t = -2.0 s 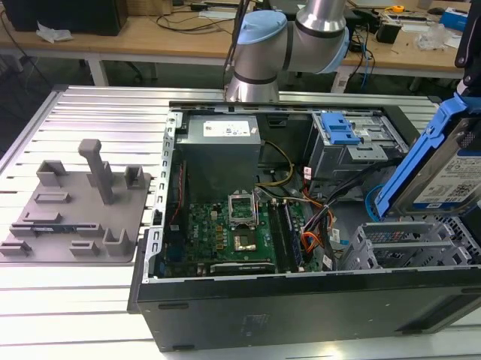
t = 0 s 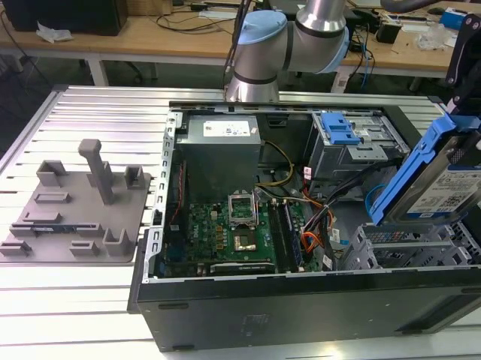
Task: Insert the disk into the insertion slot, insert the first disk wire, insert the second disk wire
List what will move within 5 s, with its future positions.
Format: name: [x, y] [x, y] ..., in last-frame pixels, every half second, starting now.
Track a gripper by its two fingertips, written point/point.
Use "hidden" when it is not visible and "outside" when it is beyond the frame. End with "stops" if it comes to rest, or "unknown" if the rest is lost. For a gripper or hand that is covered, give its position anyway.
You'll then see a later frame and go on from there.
hard disk in blue caddy: [441, 175] [440, 179] [440, 180] [439, 183] [437, 187] [435, 191] [433, 194] [432, 198] [430, 202] [426, 209] [421, 218]
gripper: [447, 142]/[462, 162] [446, 144]/[461, 164] [446, 146]/[461, 166] [444, 150]/[459, 170] [442, 154]/[457, 174] [440, 157]/[455, 178] [438, 161]/[452, 181] [435, 165]/[449, 186] [432, 171]/[445, 191] [425, 180]/[438, 201] [420, 188]/[432, 208]

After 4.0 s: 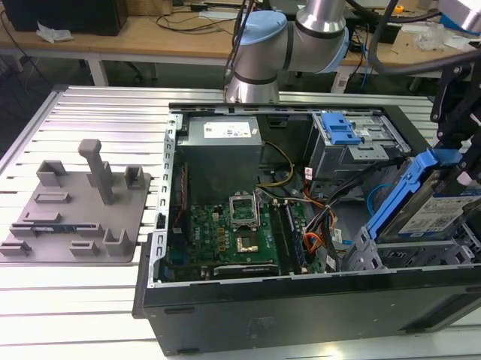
hard disk in blue caddy: [430, 202] [426, 209] [421, 218] [408, 235] [400, 246] stops
gripper: [432, 171]/[445, 191] [425, 180]/[438, 201] [420, 188]/[432, 208] [417, 181]/[438, 215] [416, 178]/[440, 217] [416, 178]/[440, 217] [416, 178]/[440, 217] [416, 178]/[439, 217] [409, 185]/[435, 223] [410, 179]/[435, 214] [409, 186]/[435, 221]

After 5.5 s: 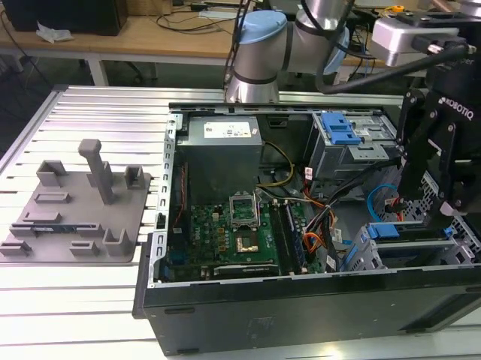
gripper: [406, 190]/[434, 224] [405, 189]/[435, 218] [404, 182]/[432, 208] [423, 180]/[454, 204] [423, 173]/[453, 195] [419, 173]/[445, 194] [415, 173]/[439, 193] [412, 171]/[436, 189] [418, 176]/[442, 194] [413, 176]/[436, 193] [412, 177]/[435, 194]

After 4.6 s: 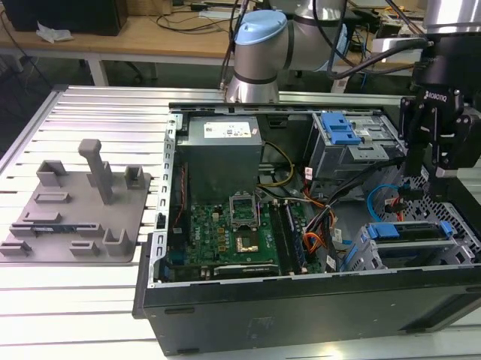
gripper: [412, 176]/[435, 193] [412, 177]/[435, 194] [413, 176]/[436, 192] [410, 180]/[431, 195] [411, 185]/[426, 196] [415, 187]/[426, 195] [412, 188]/[424, 196] [408, 188]/[419, 196] stops

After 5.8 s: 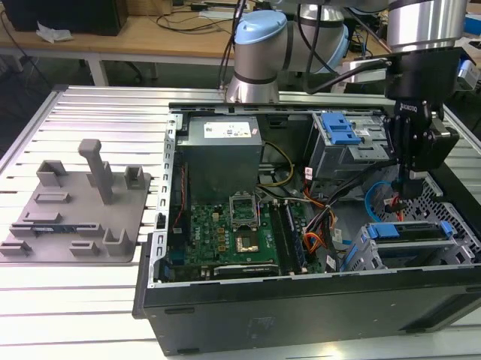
gripper: [408, 191]/[413, 194] [409, 191]/[413, 194] [410, 192]/[412, 193] [413, 192]/[416, 194] [409, 193]/[412, 195] [417, 194]/[420, 196] [420, 195]/[423, 197] [417, 195]/[420, 197] [420, 202]/[422, 204] [415, 201]/[417, 203] [409, 194]/[411, 197]

